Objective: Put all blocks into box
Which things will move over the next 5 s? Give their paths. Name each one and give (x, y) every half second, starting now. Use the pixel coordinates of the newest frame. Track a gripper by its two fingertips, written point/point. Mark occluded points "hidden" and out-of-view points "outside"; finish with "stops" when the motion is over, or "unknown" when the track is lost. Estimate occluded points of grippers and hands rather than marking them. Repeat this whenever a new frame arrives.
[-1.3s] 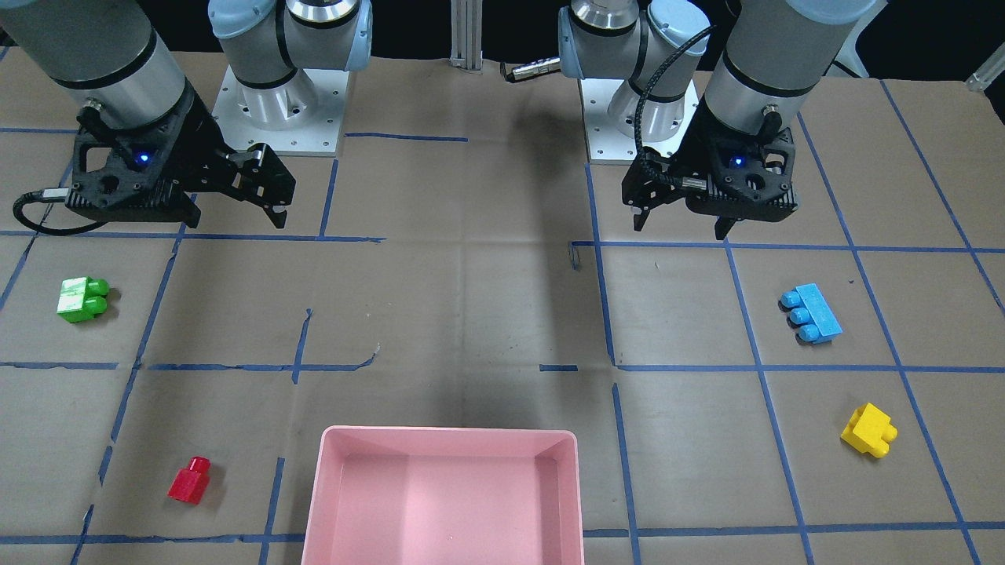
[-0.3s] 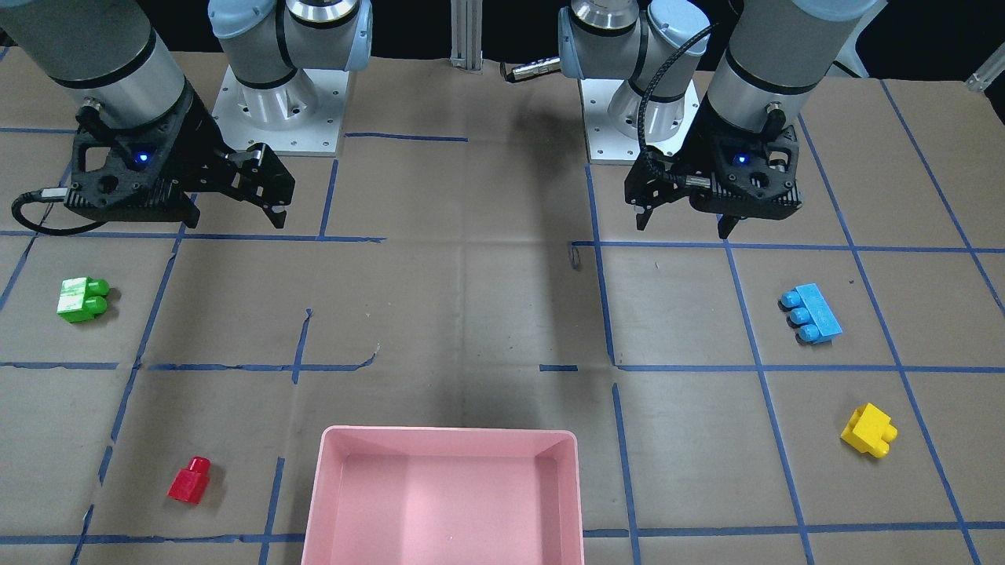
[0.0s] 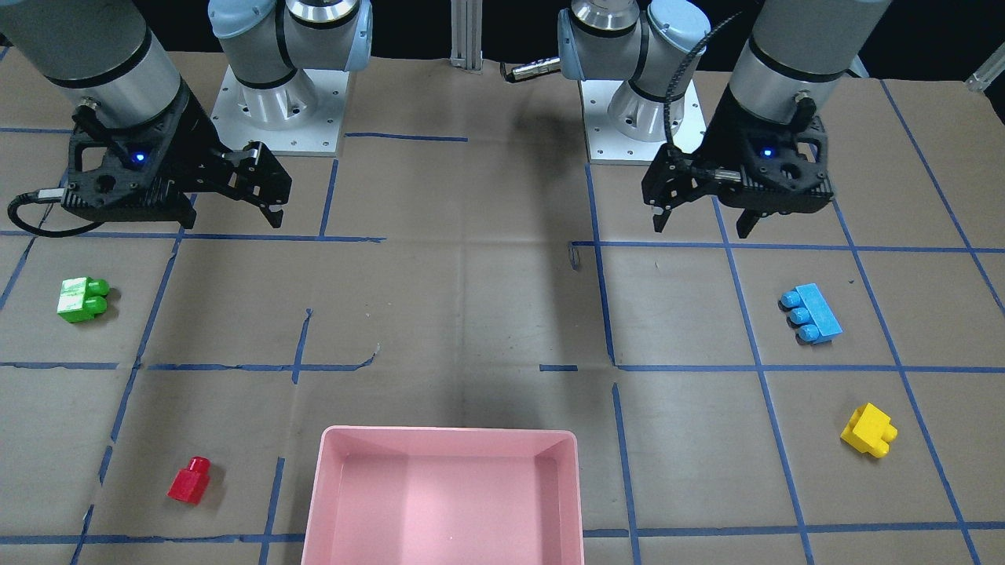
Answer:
green block: (83, 298) (83, 298) (83, 298) (83, 298) (83, 298) (83, 298) (83, 298) (83, 298) (83, 298) (79, 301) (65, 307)
blue block: (810, 312) (810, 312) (810, 312) (810, 312) (810, 312) (810, 312) (810, 312) (810, 312) (810, 312) (860, 324) (868, 354)
robot's left gripper: (739, 235)/(664, 230) (859, 239)/(795, 251) (938, 255)/(889, 276) (910, 277)/(868, 298) (865, 295)/(825, 314) (847, 308)/(807, 324) (834, 316)/(794, 331) (827, 315)/(789, 330) (824, 320)/(797, 330) (869, 330)/(839, 340) (918, 356)/(878, 363)
robot's right gripper: (278, 223)/(199, 225) (187, 228)/(103, 235) (47, 220)/outside (29, 247)/outside (63, 288)/outside (91, 282)/(28, 290) (100, 287)/(39, 296) (107, 295)/(48, 305) (112, 294)/(53, 303) (110, 293)/(61, 303) (97, 296)/(58, 304)

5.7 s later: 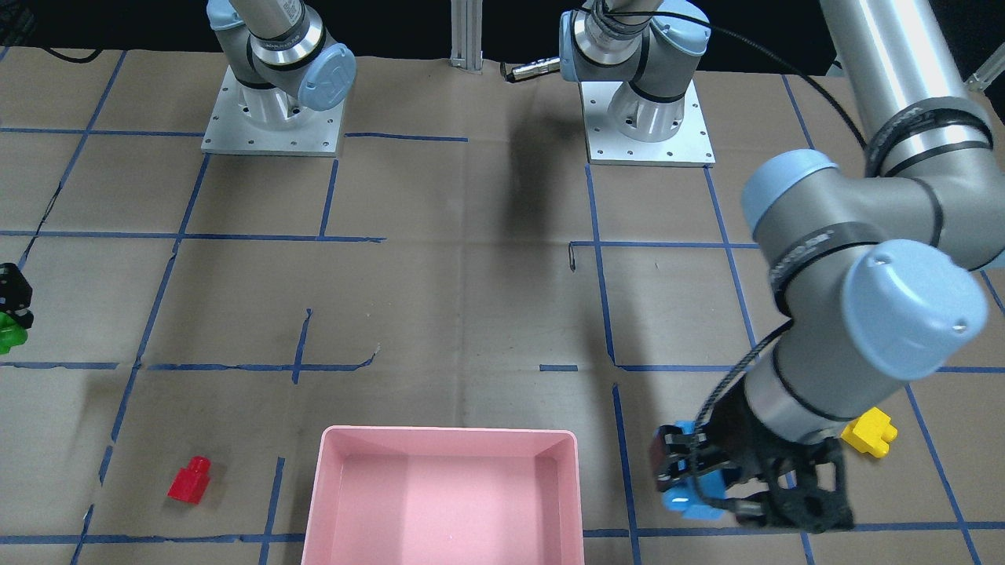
green block: (5, 331) hidden (49, 488) (184, 498) (321, 508) (421, 521) (431, 544) (438, 560) stops
blue block: (691, 474) (545, 515) (506, 555) (508, 557) stops
robot's left gripper: (715, 481)/(665, 479) (549, 519)/(498, 520) (533, 548)/(461, 551) (612, 532)/(533, 542) (816, 476)/(740, 482) (974, 437)/(904, 435) (1000, 434)/(927, 406) (951, 457)/(892, 413) (909, 455)/(859, 413) (900, 453)/(851, 413) (894, 452)/(849, 416)
robot's right gripper: (28, 325)/outside outside (93, 463)/(25, 505) (224, 495)/(168, 545) (402, 486)/(367, 536) (440, 490)/(410, 542) (440, 487)/outside (369, 490)/(305, 562) (250, 473)/(163, 504) (216, 466)/(140, 473) (212, 463)/(147, 459)

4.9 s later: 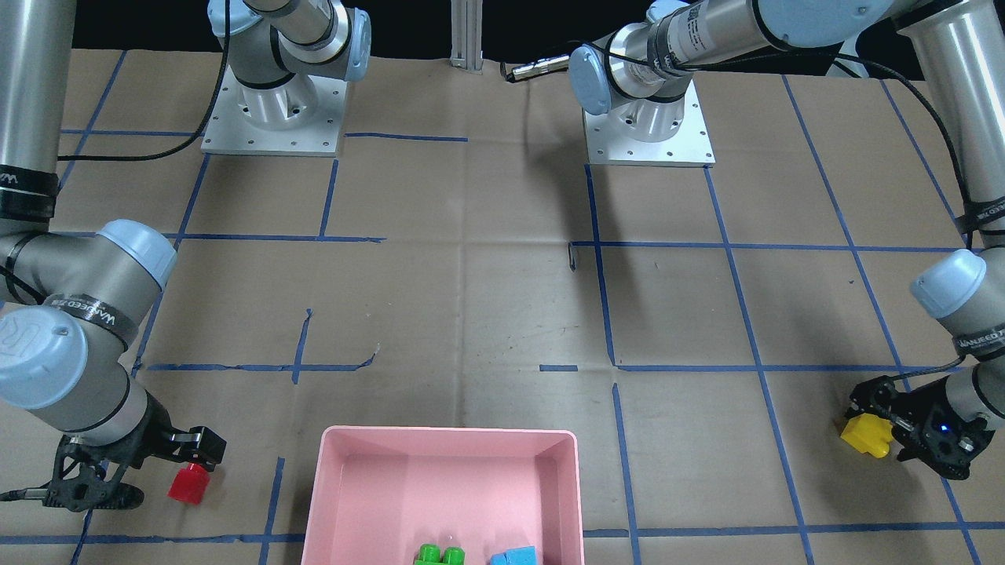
red block: (190, 480) (190, 480) (190, 480) (190, 480) (165, 485) (139, 489) (195, 482) (254, 475) (309, 472) (354, 482) (399, 492)
yellow block: (868, 430) (891, 435) (914, 439) (917, 461) (741, 494) (560, 528) (525, 529) (496, 530) (474, 530) stops
robot's left gripper: (897, 453)/(848, 414) (888, 447)/(856, 421) (920, 450)/(883, 425) (930, 469)/(884, 447) (792, 497)/(743, 485) (592, 517)/(543, 516) (530, 549)/(473, 548) (570, 557)/(493, 556) (688, 467)/(606, 460) (758, 319)/(678, 307) (757, 226)/(679, 217)
robot's right gripper: (212, 465)/(145, 463) (215, 467)/(151, 463) (216, 480)/(153, 477) (219, 481)/(167, 479) (197, 484)/(172, 483) (164, 488)/(134, 490) (204, 478)/(168, 487) (273, 471)/(237, 483) (344, 461)/(311, 474) (443, 464)/(411, 480) (473, 457)/(407, 494)

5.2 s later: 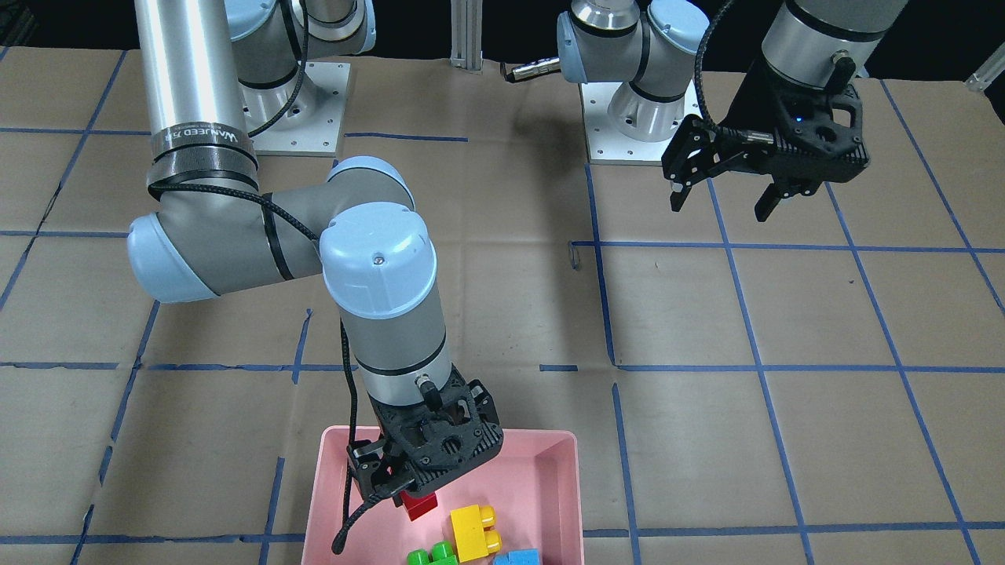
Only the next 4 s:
red block: (418, 496) (423, 503) (429, 509) (435, 516) stops
robot's left gripper: (751, 219)/(674, 210) (738, 225)/(665, 221) (740, 233)/(666, 227) (729, 237)/(653, 230) stops
robot's right gripper: (472, 457)/(402, 496) (470, 459)/(399, 498) (468, 460)/(396, 499) (434, 422)/(357, 458) (354, 294)/(265, 305) (342, 211)/(262, 213) (343, 200)/(269, 202) (336, 186)/(258, 188) (336, 184)/(258, 186)

